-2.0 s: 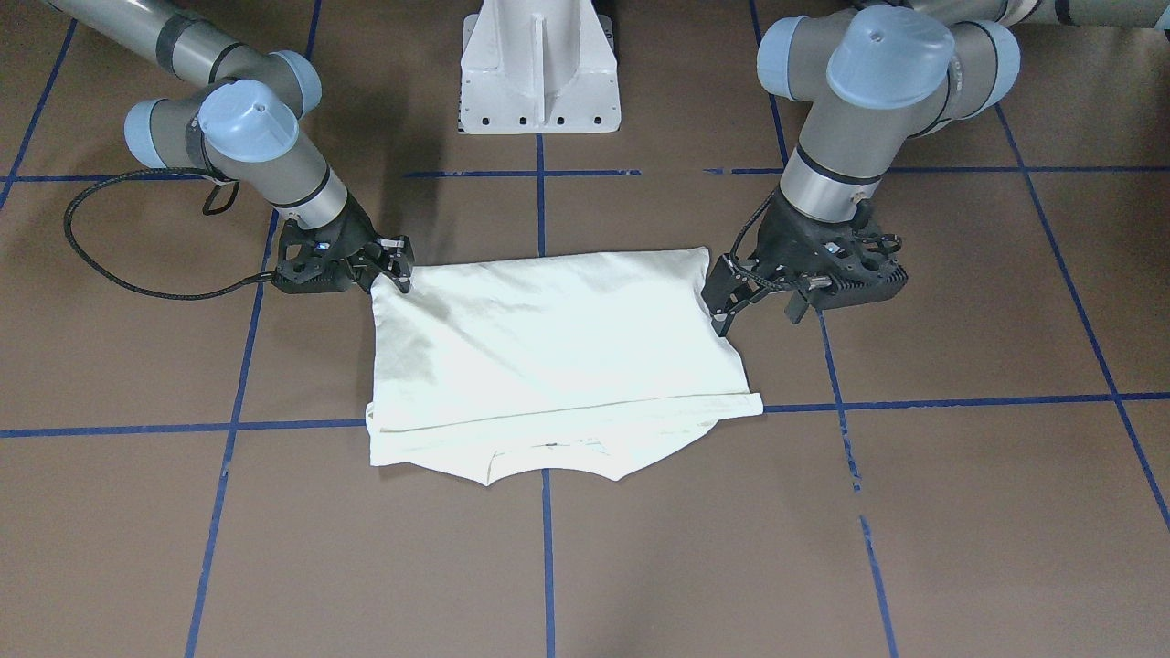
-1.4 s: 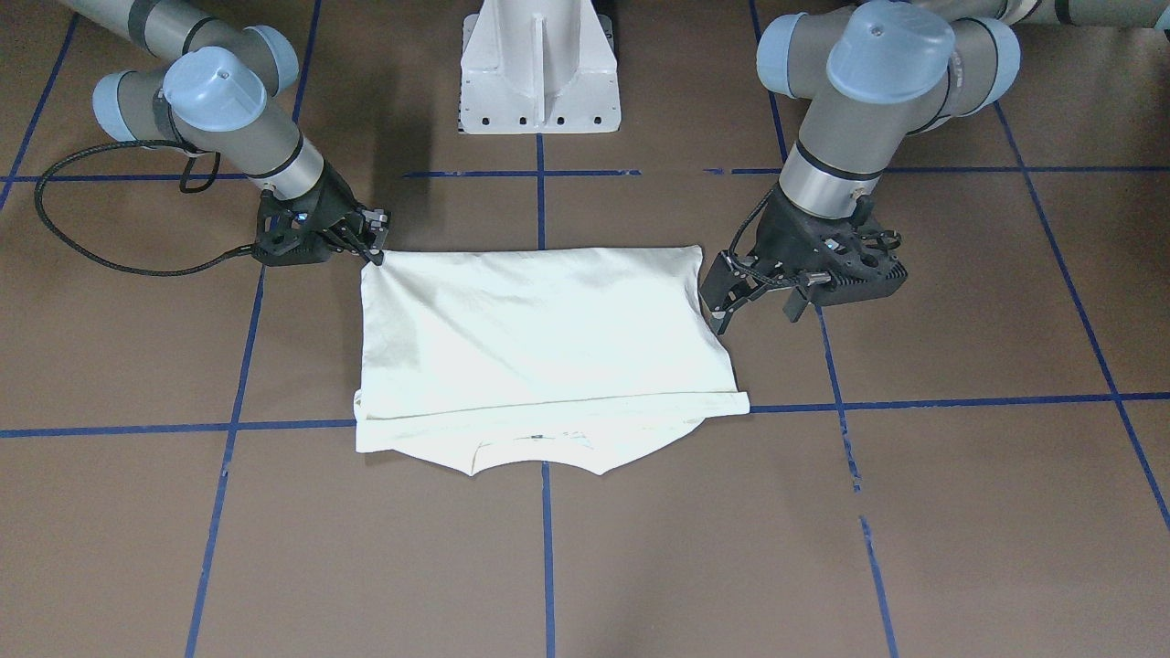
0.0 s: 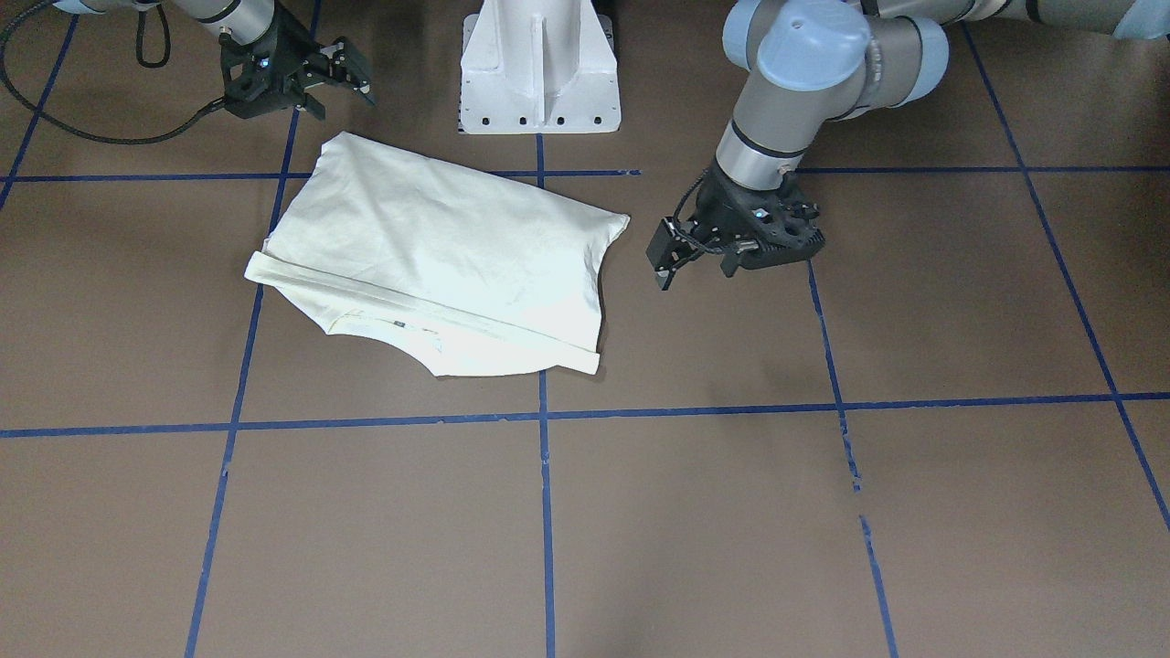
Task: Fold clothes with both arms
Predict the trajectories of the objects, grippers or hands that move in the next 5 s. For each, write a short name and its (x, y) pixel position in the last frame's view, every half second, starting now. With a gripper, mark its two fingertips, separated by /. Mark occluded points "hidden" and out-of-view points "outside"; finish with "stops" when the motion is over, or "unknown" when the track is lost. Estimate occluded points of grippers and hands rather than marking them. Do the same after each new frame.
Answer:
white t-shirt: (442, 258) (442, 258) (442, 258) (442, 258) (442, 258) (444, 260) (449, 267) (454, 274) (471, 293) (507, 331) (544, 369)
robot's left gripper: (724, 276)/(662, 287) (641, 214)/(602, 233) (621, 194)/(591, 213) (623, 198)/(591, 217) (631, 209)/(597, 231) (633, 214)/(600, 236) (627, 218)/(603, 234) (614, 227)/(613, 228) (660, 294)/(659, 294) (677, 414)/(675, 414) (675, 499)/(674, 499)
robot's right gripper: (373, 104)/(328, 117) (367, 132)/(310, 153) (363, 144)/(305, 165) (369, 150)/(312, 171) (371, 159)/(314, 178) (371, 161)/(313, 181) (371, 162)/(313, 181) (370, 164)/(312, 183) (368, 167)/(310, 185) (362, 179)/(305, 195) (357, 191)/(300, 205)

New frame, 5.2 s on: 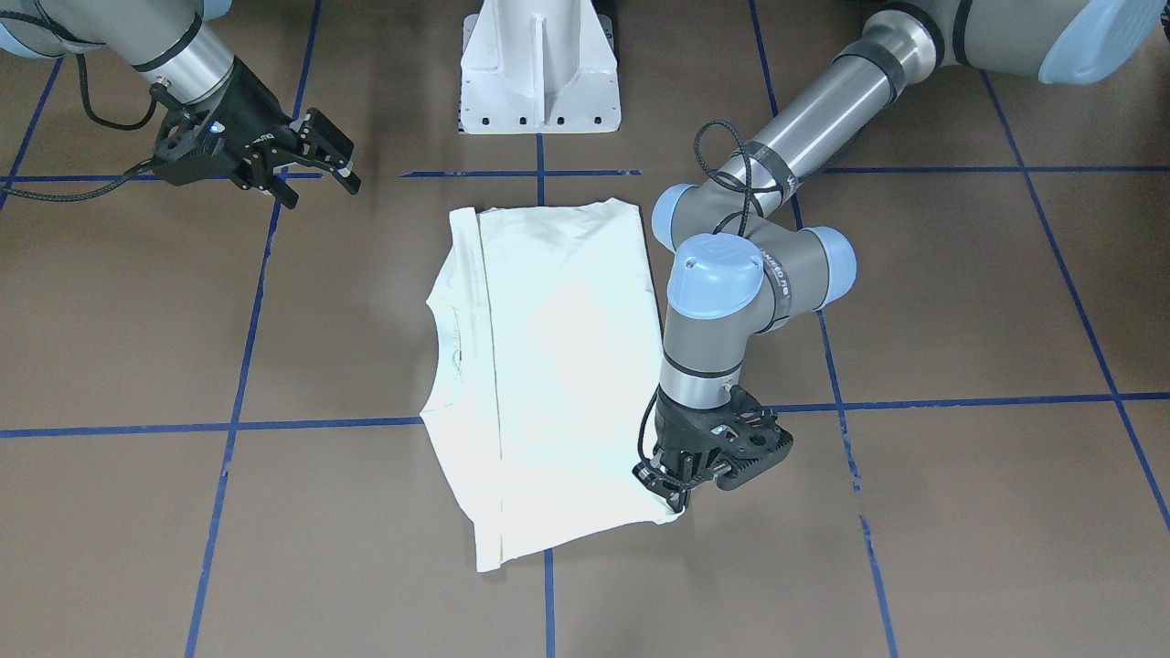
robot's left gripper: (676, 507)/(674, 508) (718, 514)/(682, 532) (796, 433)/(728, 456) (799, 332)/(730, 343) (794, 315)/(726, 324) (789, 313)/(722, 321) (784, 311)/(717, 319) (778, 308)/(712, 317) (777, 310)/(711, 319) (768, 305)/(703, 314) (754, 298)/(690, 306)
robot's right gripper: (358, 192)/(300, 206) (367, 202)/(309, 216) (406, 234)/(344, 243) (487, 243)/(422, 248) (513, 240)/(453, 241) (501, 241)/(442, 239) (488, 245)/(429, 242) (479, 249)/(420, 245) (476, 252)/(416, 248) (463, 256)/(403, 251) (427, 273)/(364, 268)

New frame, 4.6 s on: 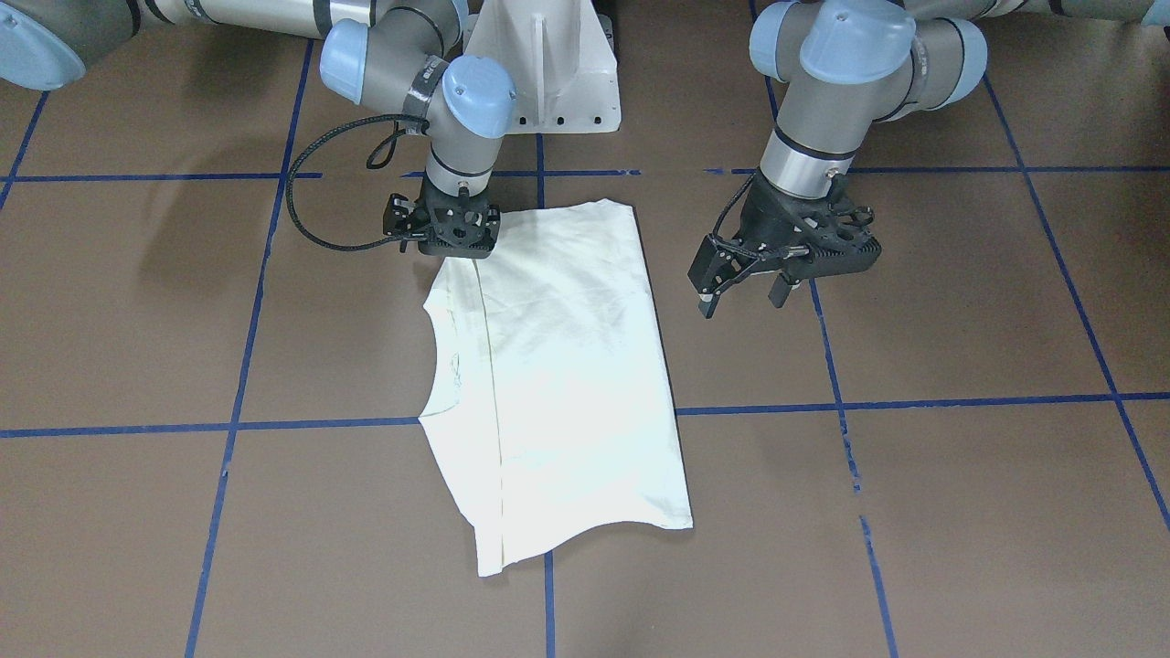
robot's left gripper: (764, 303)/(699, 312) (751, 296)/(687, 304) (747, 293)/(683, 302) (721, 270)/(666, 284) (651, 213)/(612, 236) (631, 196)/(598, 218) (634, 204)/(607, 224) (633, 207)/(610, 224) (621, 214)/(619, 215) (621, 203)/(620, 203) (624, 192)/(623, 193)
robot's right gripper: (457, 259)/(396, 254) (414, 277)/(351, 273) (410, 279)/(342, 278) (461, 261)/(391, 270) (493, 237)/(425, 250) (495, 235)/(427, 248) (494, 237)/(426, 249) (493, 237)/(425, 250) (492, 238)/(424, 250) (498, 235)/(430, 242) (514, 227)/(456, 215)

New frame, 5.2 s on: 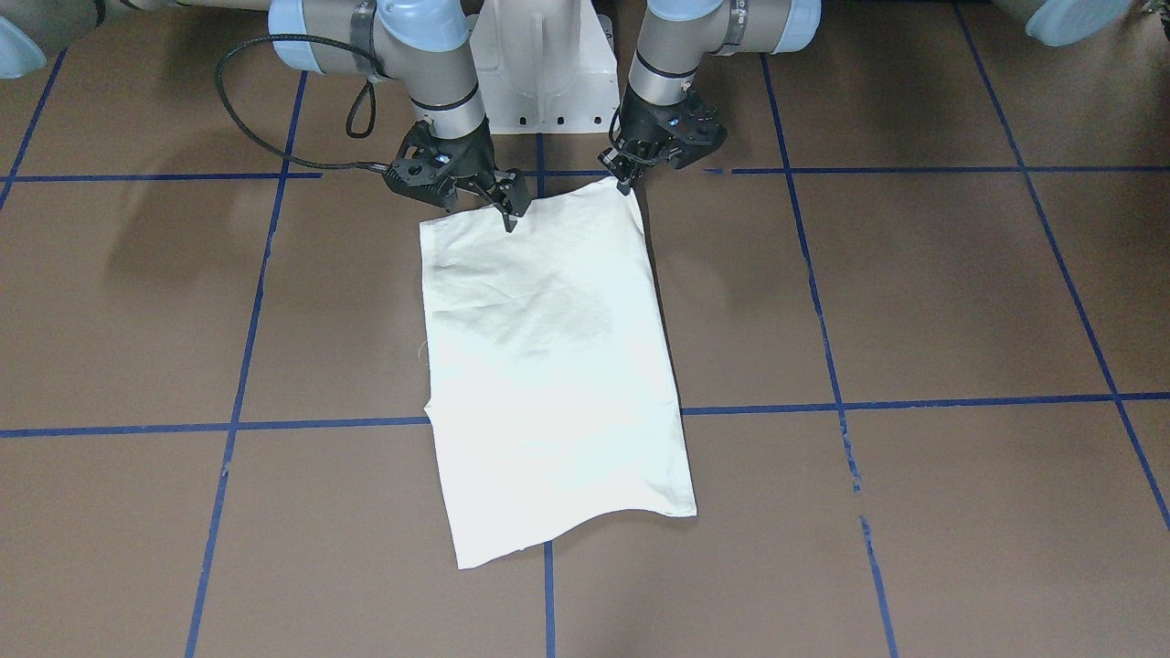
white t-shirt: (552, 371) (552, 371) (552, 371) (552, 371) (552, 371) (552, 370) (552, 367) (550, 354) (546, 330) (542, 306) (543, 325)
robot's left gripper: (624, 192)/(623, 193) (623, 192)/(622, 193) (623, 192)/(621, 193) (623, 193)/(622, 194) (623, 194)/(621, 195) (623, 194)/(622, 195) (623, 194)/(621, 195) (619, 175)/(617, 176) (613, 124)/(611, 124) (612, 130)/(611, 130) (628, 218)/(626, 219)
robot's right gripper: (512, 229)/(457, 212) (498, 231)/(447, 210) (493, 240)/(443, 218) (487, 245)/(438, 222) (483, 245)/(447, 228) (482, 243)/(455, 230) (482, 239)/(480, 238) (488, 214)/(485, 213) (482, 152)/(479, 151) (472, 190)/(469, 189) (476, 268)/(473, 266)

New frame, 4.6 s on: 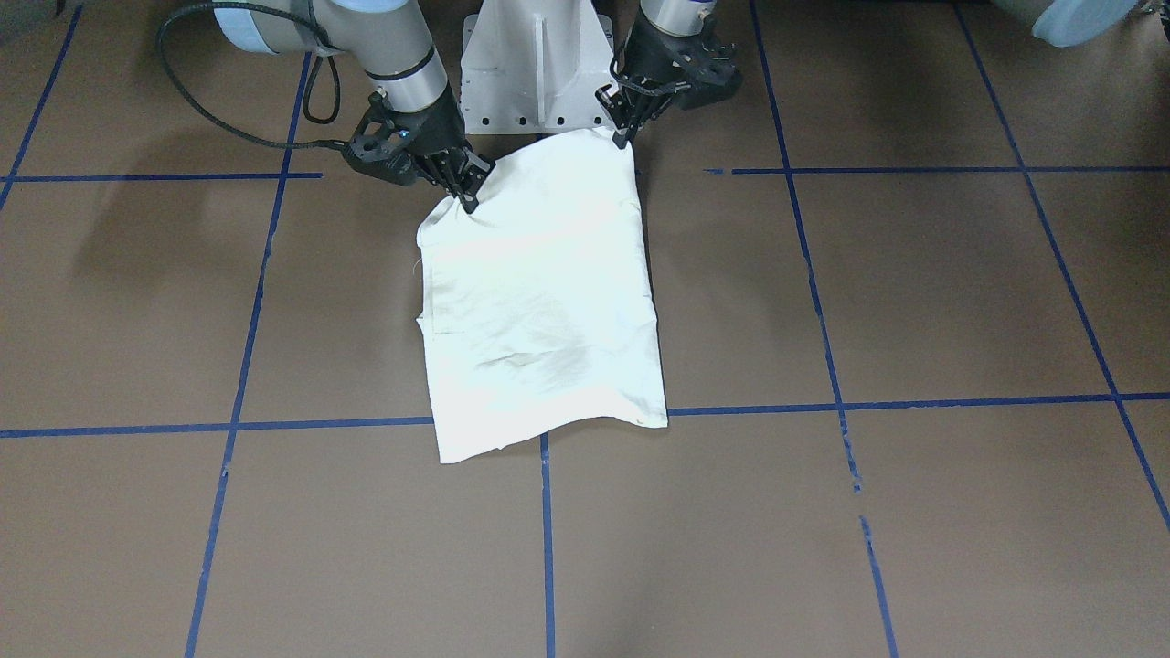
white t-shirt: (541, 300) (544, 332) (546, 362) (544, 363) (541, 363) (540, 363) (540, 361) (541, 359) (540, 354) (539, 348) (538, 342)
robot's left gripper: (619, 145)/(617, 146) (625, 244)/(624, 245) (642, 340)/(640, 341) (688, 377)/(652, 394) (699, 375)/(647, 387) (638, 335)/(594, 342) (617, 318)/(572, 320) (613, 283)/(565, 279) (603, 265)/(556, 260) (592, 247)/(545, 241) (615, 206)/(570, 195)
robot's right gripper: (473, 209)/(470, 208) (475, 287)/(472, 286) (475, 373)/(472, 370) (450, 431)/(406, 409) (430, 442)/(366, 419) (389, 462)/(321, 440) (372, 467)/(302, 444) (364, 466)/(293, 443) stops

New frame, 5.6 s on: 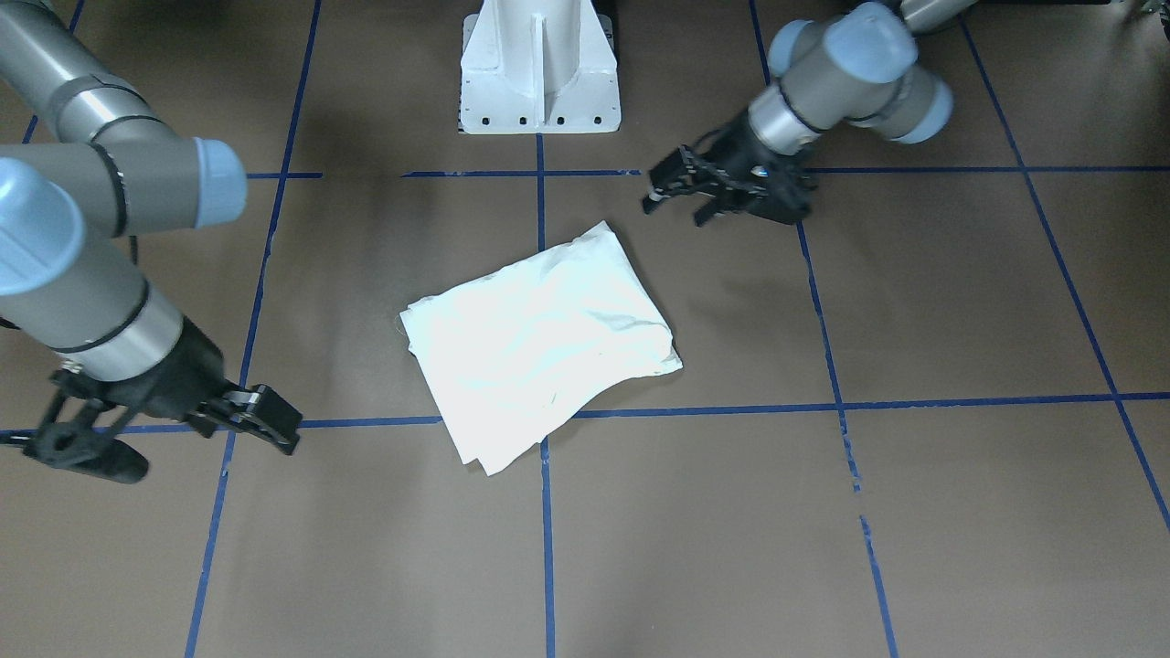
robot's left gripper: (697, 226)/(649, 213) (933, 308)/(863, 295) outside/(1156, 341) outside outside outside outside stops
robot's right gripper: (288, 448)/(214, 434) (85, 435)/outside outside outside outside outside outside outside outside stops

